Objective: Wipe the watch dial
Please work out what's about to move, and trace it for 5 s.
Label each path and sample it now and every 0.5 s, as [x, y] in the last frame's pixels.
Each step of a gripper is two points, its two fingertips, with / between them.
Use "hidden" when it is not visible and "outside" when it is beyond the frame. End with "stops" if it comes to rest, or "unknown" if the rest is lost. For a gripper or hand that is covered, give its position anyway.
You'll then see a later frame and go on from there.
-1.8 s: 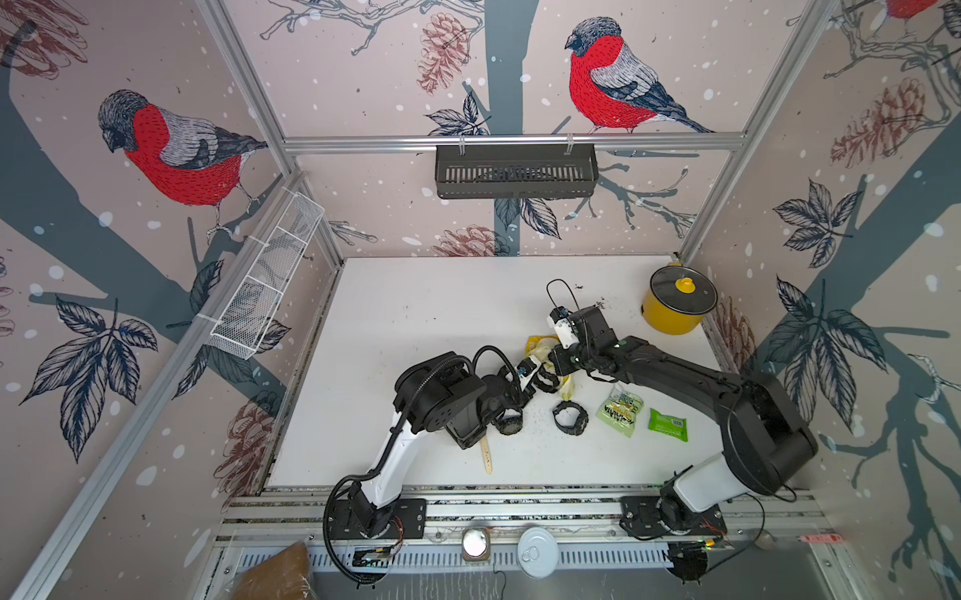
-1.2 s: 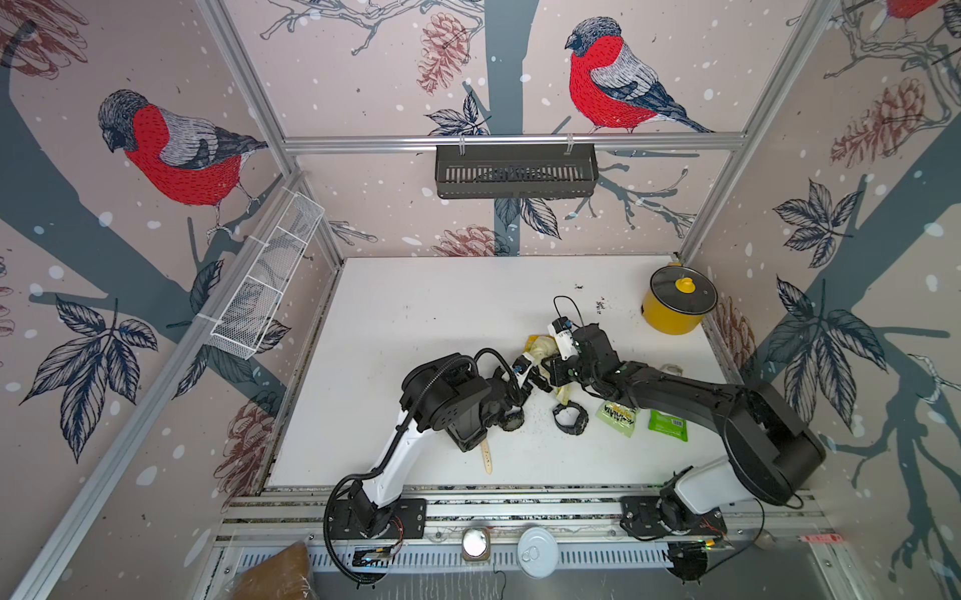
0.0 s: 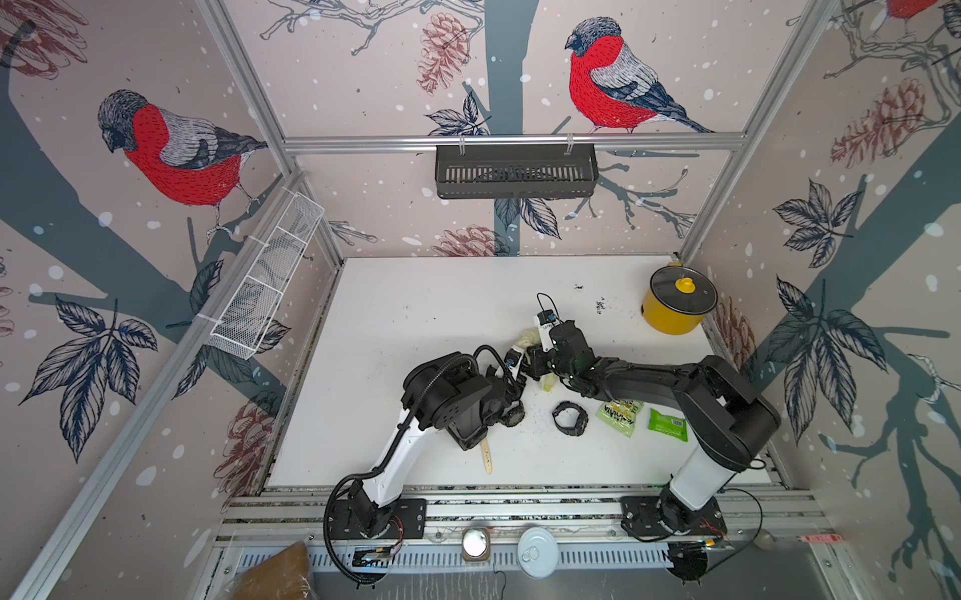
robot's right gripper: [527, 354]/[529, 354] [563, 367]/[565, 367] [546, 342]/[548, 341] [543, 360]/[544, 360] [556, 368]/[558, 368] [562, 343]/[564, 342] [543, 357]/[544, 357] [561, 370]/[562, 369] [542, 345]/[544, 345] [554, 358]/[555, 358] [529, 334]/[530, 334]

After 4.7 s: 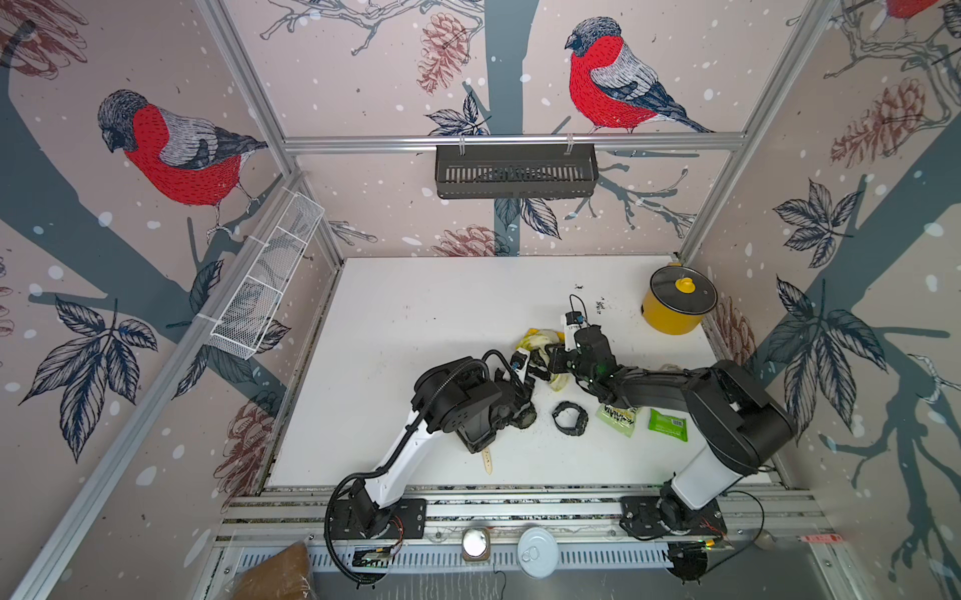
yellow cloth: [542, 349] [539, 331] [537, 337] [536, 337] [528, 336] [530, 338] [533, 333] [534, 337] [536, 334] [536, 336] [549, 341]
robot's right gripper: [545, 348]/[547, 348] [535, 320]/[537, 320] [529, 342]/[531, 342] [543, 342]/[544, 342] [528, 337]/[530, 337] [529, 348]/[530, 348] [529, 324]/[531, 323] [535, 350]/[537, 350] [550, 351]/[552, 350] [535, 340]/[537, 339] [567, 372]/[569, 372]

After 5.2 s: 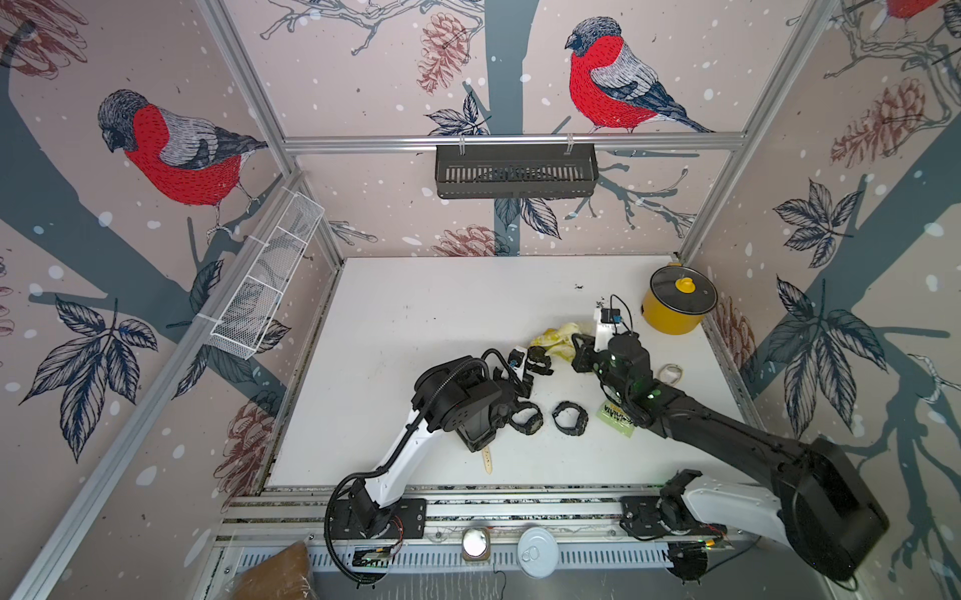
yellow cloth: [560, 342] [539, 341] [543, 343] [541, 343] [541, 341] [534, 338] [533, 340] [531, 338] [534, 338] [539, 340] [525, 340]
robot's right gripper: [573, 336]/[575, 336] [539, 351]/[541, 350] [556, 360]/[558, 360] [528, 338]/[530, 338] [554, 362]/[556, 362] [537, 323]/[539, 323] [539, 355]/[541, 354] [549, 331]/[551, 331] [542, 352]/[543, 351] [545, 340]/[547, 340] [526, 351]/[528, 351]

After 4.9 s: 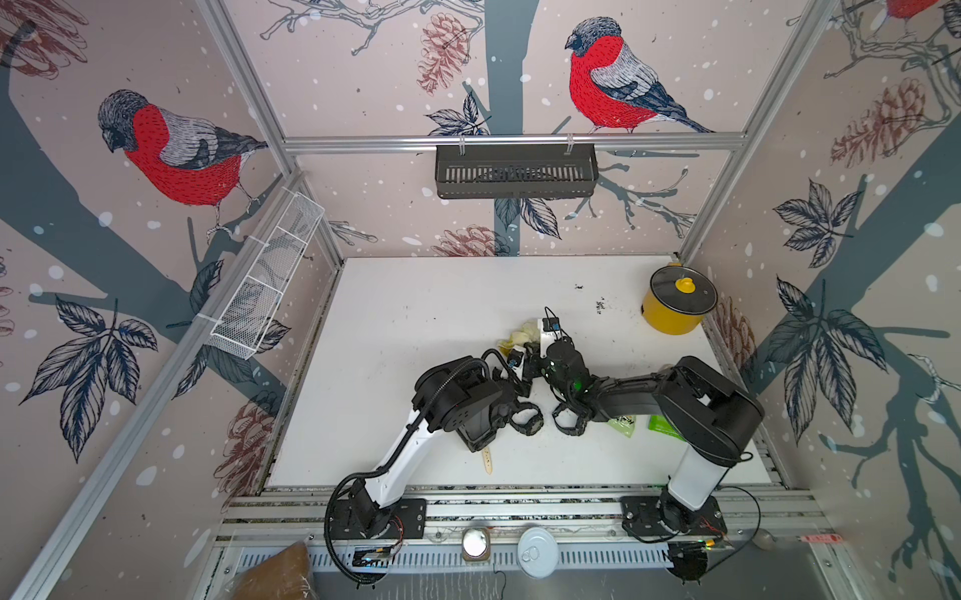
yellow cloth: [522, 339] [538, 343] [536, 342] [536, 342] [529, 340] [532, 342] [528, 341] [542, 342] [560, 344] [566, 351] [566, 351]
black watch: [533, 364] [538, 369] [538, 368] [537, 367] [536, 363] [536, 364] [534, 364] [534, 366] [536, 365] [544, 367] [547, 380]
robot's left gripper: [522, 358]/[524, 359] [523, 359]/[524, 359] [523, 359]/[524, 359] [523, 359]/[524, 359] [523, 359]/[524, 359] [523, 359]/[524, 359] [517, 356]/[518, 357] [521, 358]/[522, 359] [522, 362]/[524, 362] [536, 356]/[537, 357] [544, 363]/[545, 364]
robot's right gripper: [525, 348]/[526, 347] [546, 357]/[548, 357] [537, 351]/[539, 350] [567, 365]/[568, 365] [539, 333]/[541, 332] [537, 353]/[538, 352] [523, 347]/[524, 347] [553, 367]/[555, 367] [587, 346]/[589, 346] [583, 349]/[595, 348] [578, 387]/[587, 372]

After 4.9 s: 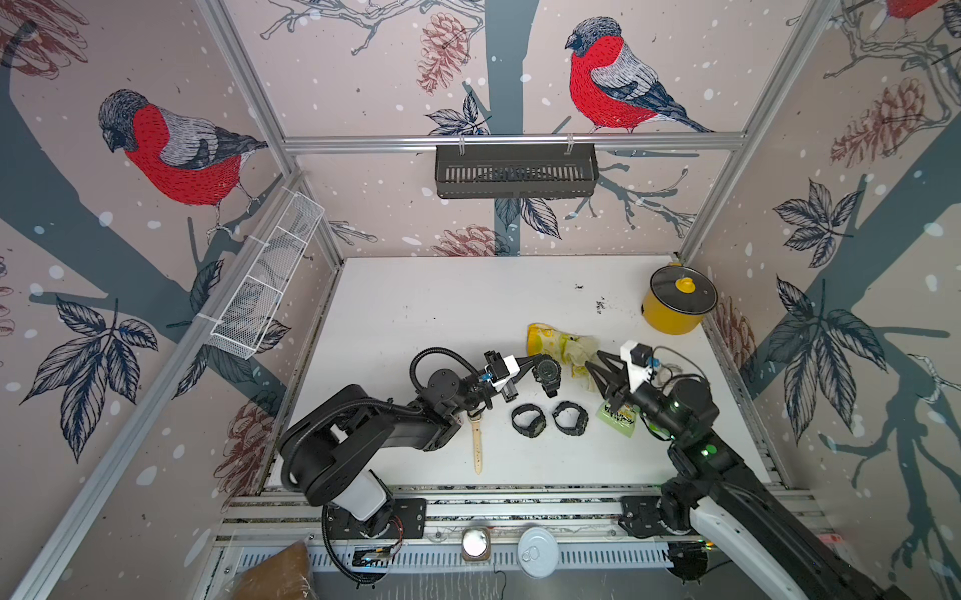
black watch: [547, 375] [548, 400] [551, 414] [555, 420] [557, 423] [562, 417] [562, 403] [582, 361] [620, 325] [633, 348] [635, 348]
robot's left gripper: [541, 356]/[542, 358] [550, 384]/[550, 386] [554, 395]/[554, 397] [559, 396]/[559, 398] [560, 398]/[560, 400] [559, 398]/[559, 400] [549, 382]/[551, 412] [512, 341]/[532, 376] [454, 328]/[492, 338] [453, 340]/[490, 347] [463, 348]/[494, 357]
robot's right gripper: [586, 362]/[597, 353] [560, 439]/[565, 413] [552, 434]/[558, 409] [550, 432]/[555, 412] [547, 436]/[549, 415] [548, 434]/[548, 430] [548, 418]/[549, 415] [563, 358]/[565, 356] [620, 338]/[623, 338] [623, 350]/[626, 350] [623, 344]/[635, 346]

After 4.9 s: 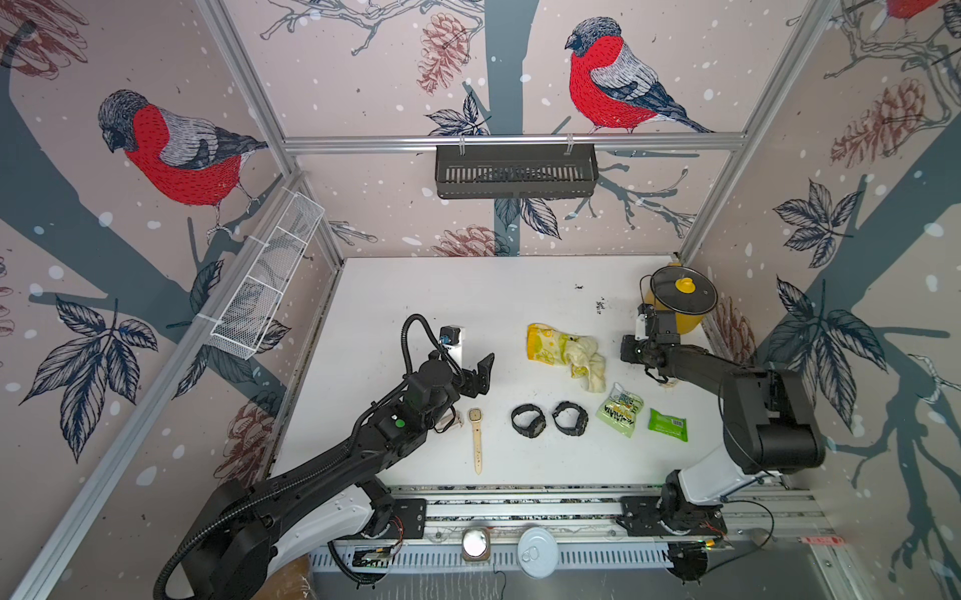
yellow cloth: [566, 351] [566, 351] [566, 351] [566, 351] [566, 351] [566, 351] [566, 351] [565, 351] [560, 354] [545, 365] [532, 372]
black watch: [529, 420] [529, 420] [529, 420] [529, 420] [529, 420] [529, 420] [532, 418] [533, 412] [529, 401] [520, 388] [517, 387]
robot's left gripper: [460, 347]/[492, 355] [505, 380]/[524, 396] [522, 406]/[531, 442] [525, 408]/[527, 436] [524, 420]/[523, 445] [530, 430]/[529, 447] [529, 436]/[529, 439] [538, 430]/[538, 433] [534, 417]/[535, 420] [524, 400]/[526, 403] [524, 398]/[525, 401]
robot's right gripper: [622, 347]/[633, 348] [613, 344]/[627, 345] [608, 351]/[646, 349] [612, 348]/[649, 345] [611, 348]/[649, 345] [610, 348]/[646, 348] [581, 359]/[611, 359] [564, 356]/[590, 355] [577, 340]/[580, 340] [551, 359]/[553, 358] [528, 381]/[530, 379]

